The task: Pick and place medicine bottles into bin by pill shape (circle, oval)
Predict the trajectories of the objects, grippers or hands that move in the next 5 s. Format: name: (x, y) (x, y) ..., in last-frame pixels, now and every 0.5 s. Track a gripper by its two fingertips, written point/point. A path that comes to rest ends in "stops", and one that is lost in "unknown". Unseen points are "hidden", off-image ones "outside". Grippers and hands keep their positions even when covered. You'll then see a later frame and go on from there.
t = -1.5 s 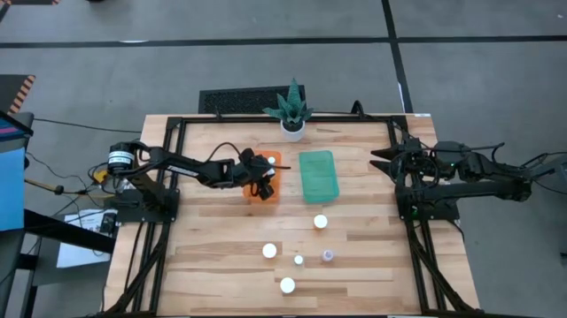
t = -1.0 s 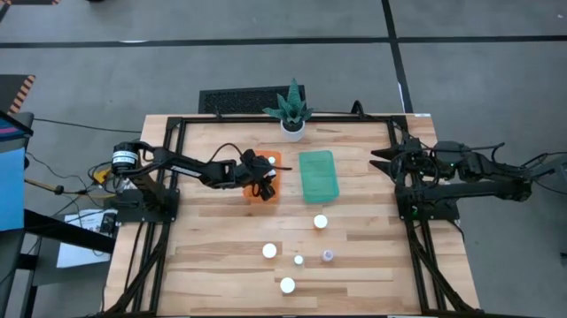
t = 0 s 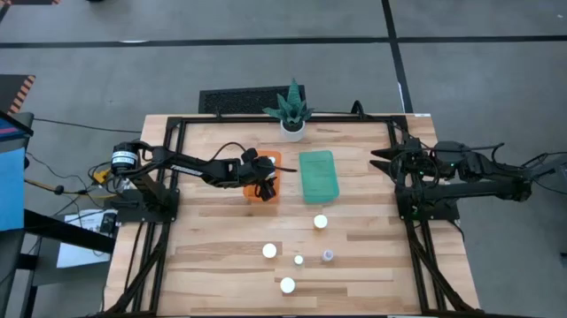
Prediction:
robot's left gripper: (271, 167)/(276, 177) (275, 168)/(279, 178) (290, 186)/(292, 198) (297, 222)/(298, 236) (307, 235)/(309, 249) (311, 248)/(312, 262) (304, 251)/(304, 264) (301, 252)/(301, 265) stops

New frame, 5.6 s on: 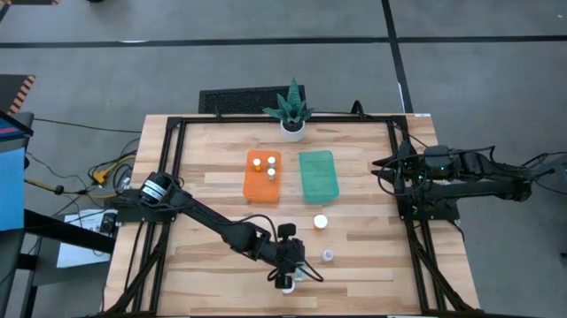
small teal bottle with white cap: (299, 271) (299, 271) (299, 271) (299, 271) (299, 271) (301, 272) (309, 267) (323, 242) (337, 207) (345, 186) (348, 175)
robot's left gripper: (303, 257)/(303, 264) (301, 259)/(296, 272) (302, 254)/(293, 264) (304, 260)/(293, 267) (304, 265)/(293, 271) (301, 264)/(292, 269) (306, 260)/(302, 264) (308, 251)/(305, 257) (327, 207)/(327, 215) (338, 182)/(340, 190) (342, 174)/(343, 183)
robot's right gripper: (371, 172)/(373, 164) (371, 175)/(373, 166) (372, 175)/(373, 167) (372, 176)/(373, 167) (372, 176)/(374, 168) (372, 176)/(374, 168) (372, 176)/(374, 168) (372, 176)/(374, 168) (370, 169)/(369, 160) (363, 181)/(359, 168) (354, 185)/(348, 164)

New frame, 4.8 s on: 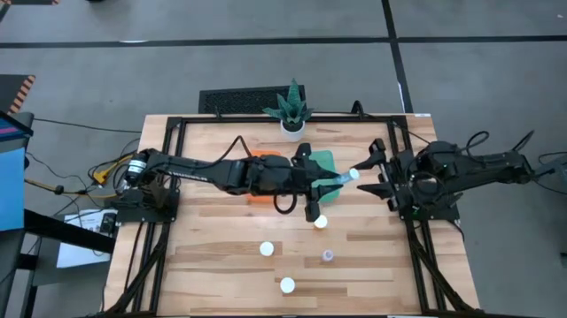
small teal bottle with white cap: (347, 177) (348, 172) (349, 168) (349, 166) (347, 168) (343, 173) (337, 181) (332, 186) (329, 190) stops
robot's left gripper: (341, 177)/(342, 185) (342, 173)/(343, 181) (341, 168)/(343, 176) (341, 167)/(343, 175) (340, 168)/(343, 176) (328, 182)/(330, 195) (314, 169)/(318, 184) (325, 171)/(327, 186) (327, 185)/(327, 200) (329, 184)/(330, 199) (330, 181)/(331, 196)
robot's right gripper: (359, 187)/(353, 168) (350, 184)/(344, 162) (350, 182)/(345, 162) (348, 174)/(345, 162) (347, 172)/(345, 165) (343, 176)/(342, 169) (336, 190)/(335, 184) (331, 196)/(330, 190) stops

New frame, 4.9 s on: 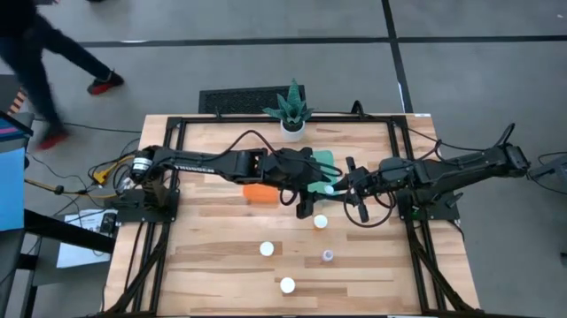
small teal bottle with white cap: (329, 190) (329, 190) (329, 190) (329, 189) (329, 189) (328, 189) (325, 185) (294, 172) (266, 163) (257, 167) (253, 171)
robot's left gripper: (330, 181)/(331, 196) (329, 185)/(330, 195) (328, 185)/(329, 195) (329, 184)/(329, 195) (329, 186)/(329, 193) (329, 185)/(329, 193) (326, 181)/(326, 188) (296, 163)/(298, 171) (264, 157)/(267, 163) (255, 164)/(258, 169) (251, 167)/(255, 172)
robot's right gripper: (327, 198)/(326, 192) (327, 198)/(326, 192) (327, 197)/(326, 191) (327, 197)/(326, 191) (327, 197)/(326, 191) (328, 201)/(325, 188) (330, 199)/(328, 183) (353, 182)/(351, 167) (359, 181)/(357, 166) stops

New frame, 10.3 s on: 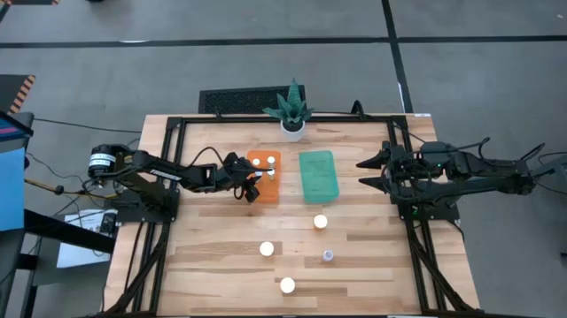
robot's left gripper: (257, 171)/(260, 176) (257, 171)/(261, 178) (257, 171)/(262, 179) (259, 170)/(264, 177) (257, 165)/(262, 172) (279, 169)/(282, 178) (328, 203)/(330, 218) (328, 215)/(330, 231) (323, 213)/(325, 229) stops
robot's right gripper: (359, 180)/(357, 166) (359, 180)/(357, 166) (359, 180)/(357, 166) (359, 180)/(357, 166) (359, 181)/(357, 167) (360, 187)/(359, 174) (361, 190)/(361, 177) (364, 195)/(363, 182) stops

